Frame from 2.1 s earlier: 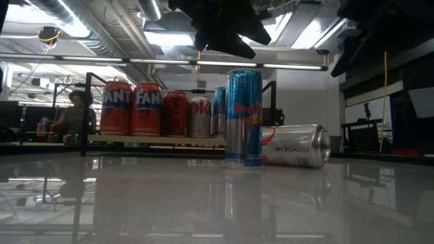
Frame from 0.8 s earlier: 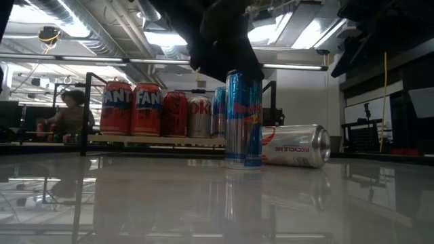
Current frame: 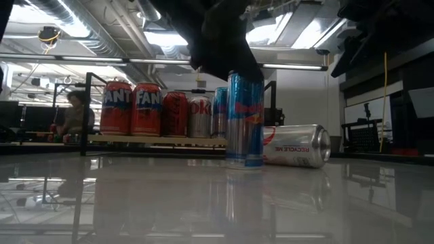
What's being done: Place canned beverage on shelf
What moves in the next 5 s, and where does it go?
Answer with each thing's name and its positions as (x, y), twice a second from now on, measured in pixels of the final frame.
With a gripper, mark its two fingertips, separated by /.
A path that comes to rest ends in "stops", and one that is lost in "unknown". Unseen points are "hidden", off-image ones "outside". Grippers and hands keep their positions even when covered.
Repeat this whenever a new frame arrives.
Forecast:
blue and silver Red Bull can: (245, 120) (241, 102) (233, 102) (225, 102) (224, 108) stops
robot's left gripper: (248, 87)/(260, 82) (245, 75)/(253, 67) (231, 69)/(237, 65) (224, 80)/(230, 78) (225, 86)/(231, 84) (225, 87)/(233, 85) (225, 87)/(233, 85) (226, 78)/(234, 76) (214, 46)/(220, 40) (193, 28)/(197, 19) (187, 34)/(189, 23)
robot's right gripper: (349, 67)/(332, 77) (349, 67)/(332, 77) (349, 67)/(332, 77) (349, 67)/(332, 77) (349, 67)/(332, 77) (349, 67)/(332, 76) (349, 67)/(332, 77) (349, 67)/(332, 76) (334, 50)/(324, 69) (300, 63)/(303, 84) (289, 93)/(296, 107)

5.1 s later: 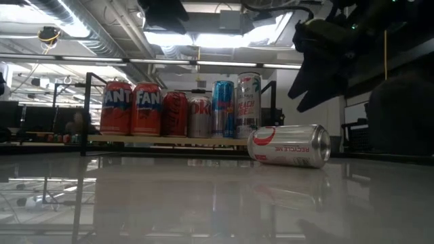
silver Diet Coke can: (290, 146) (290, 146) (288, 146) (289, 146) (286, 146) (280, 144) (263, 131) (245, 110) (234, 95) (234, 95) (229, 84)
robot's left gripper: (186, 33)/(188, 21) (186, 22)/(186, 6) (185, 18)/outside (178, 24)/(176, 7) (168, 32)/(169, 13) (158, 62)/(160, 45) (171, 80)/(172, 59) (166, 87)/(176, 62) (171, 79)/(185, 49) (172, 80)/(186, 51) (170, 84)/(188, 47)
robot's right gripper: (288, 97)/(297, 110) (289, 121)/(300, 128) (287, 145)/(298, 147) (289, 148)/(300, 150) (290, 148)/(300, 150) (283, 144)/(291, 149) (265, 123)/(272, 136) (247, 99)/(254, 117) (238, 84)/(242, 102) stops

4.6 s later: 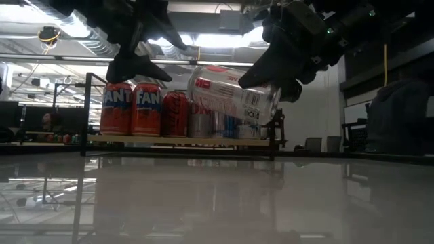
silver Diet Coke can: (234, 95) (228, 82) (222, 69) (218, 58) (217, 55) (217, 55) (218, 58) (219, 60) (216, 65) (209, 76) (183, 89)
robot's left gripper: (172, 81)/(186, 52) (169, 86)/(189, 45) (179, 77)/(199, 31) (189, 64)/(207, 14) (191, 63)/(209, 17) (193, 71)/(212, 25) (201, 75)/(218, 39) (202, 72)/(216, 42) (202, 71)/(216, 43) (197, 82)/(203, 58) (168, 108)/(159, 96)
robot's right gripper: (239, 84)/(243, 102) (238, 84)/(242, 101) (228, 61)/(231, 80) (223, 52)/(227, 69) (220, 48)/(225, 64) (219, 46)/(225, 62) (221, 53)/(227, 67) (222, 55)/(228, 69) (221, 51)/(227, 71) (242, 52)/(244, 69) (250, 45)/(249, 63)

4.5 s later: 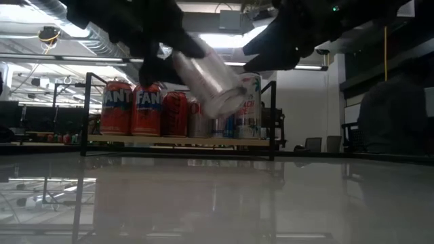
silver Diet Coke can: (209, 76) (183, 89) (157, 103) (136, 114) (133, 115) (136, 117) (146, 120) stops
robot's left gripper: (197, 82)/(203, 58) (168, 108)/(159, 96) (160, 104)/(133, 101) (152, 106)/(117, 104) (154, 106)/(116, 104) (154, 106)/(116, 104) (159, 107)/(128, 110) (157, 109)/(129, 111) (157, 109)/(128, 111) (157, 110)/(128, 109) (151, 113)/(148, 98)
robot's right gripper: (242, 52)/(244, 69) (250, 45)/(249, 63) (253, 45)/(250, 65) (253, 45)/(250, 65) (253, 45)/(250, 65) (253, 45)/(250, 65) (247, 32)/(245, 54) (247, 32)/(245, 55) (247, 32)/(245, 55) (247, 32)/(245, 55) (249, 37)/(247, 58)

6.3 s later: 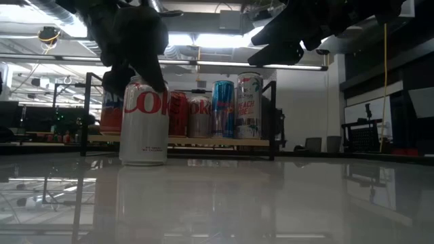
silver Diet Coke can: (144, 121) (145, 120) (151, 114) (159, 107) (174, 106) (188, 93) (191, 82) (189, 94) (189, 108) stops
robot's left gripper: (149, 113)/(163, 93) (150, 108)/(158, 94) (162, 99)/(161, 81) (168, 92)/(160, 71) (180, 98)/(175, 80) (197, 79)/(193, 63) (194, 71)/(191, 58) (192, 86)/(190, 75) (192, 100)/(191, 91) (193, 100)/(192, 92) (194, 99)/(195, 93)

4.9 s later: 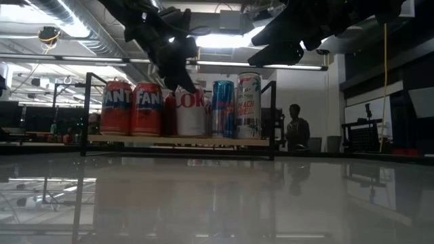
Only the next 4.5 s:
robot's left gripper: (193, 100)/(194, 93) (194, 99)/(196, 93) (195, 100)/(196, 92) (194, 85)/(196, 75) (190, 73)/(196, 53) (172, 74)/(181, 69) (179, 91)/(182, 89) (185, 112)/(185, 112) (188, 112)/(188, 112) (190, 111)/(190, 111)
robot's right gripper: (251, 43)/(249, 63) (252, 45)/(249, 64) (252, 46)/(250, 65) (252, 46)/(250, 65) (252, 46)/(250, 65) (252, 46)/(250, 65) (252, 44)/(249, 64) (252, 45)/(249, 64) (267, 28)/(265, 47) (299, 23)/(293, 41)

